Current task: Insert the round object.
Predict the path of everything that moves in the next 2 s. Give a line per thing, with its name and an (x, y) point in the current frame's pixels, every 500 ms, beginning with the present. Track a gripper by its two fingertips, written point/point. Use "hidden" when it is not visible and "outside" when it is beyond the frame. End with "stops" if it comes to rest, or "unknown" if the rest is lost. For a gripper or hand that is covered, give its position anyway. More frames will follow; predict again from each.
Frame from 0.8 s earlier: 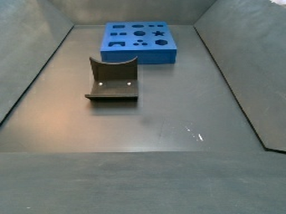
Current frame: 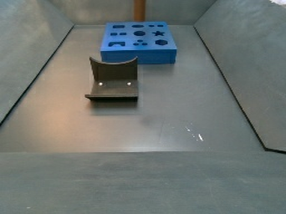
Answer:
brown cylindrical peg: (139, 4) (140, 15) (140, 19) (140, 25) (141, 30)
robot gripper: outside (132, 13)/(148, 13) (132, 13)/(148, 13) (133, 20)/(148, 20) (134, 27)/(148, 27)

